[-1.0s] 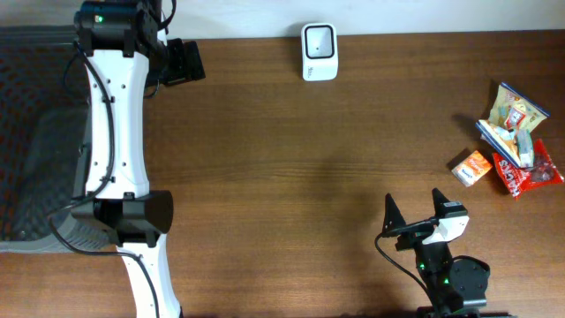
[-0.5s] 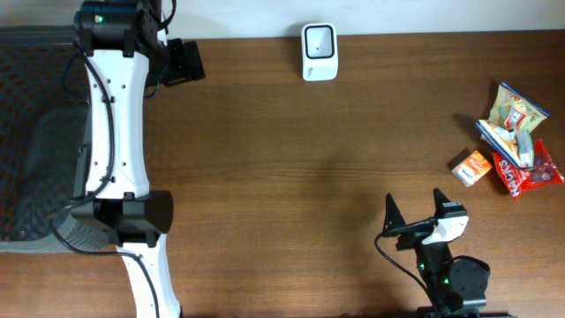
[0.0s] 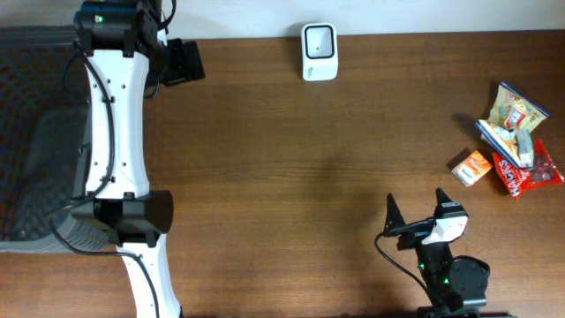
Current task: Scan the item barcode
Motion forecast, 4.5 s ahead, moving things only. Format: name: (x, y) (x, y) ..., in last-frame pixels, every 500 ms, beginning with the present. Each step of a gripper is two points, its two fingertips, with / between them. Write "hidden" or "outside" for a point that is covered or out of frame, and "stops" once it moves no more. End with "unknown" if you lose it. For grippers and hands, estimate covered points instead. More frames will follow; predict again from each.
robot's left gripper: (149, 88)/(196, 75) (149, 88)/(196, 75) (149, 88)/(196, 76) (166, 100)/(218, 106) (144, 194)/(198, 201) (145, 193)/(196, 197) (138, 201)/(187, 200) stops

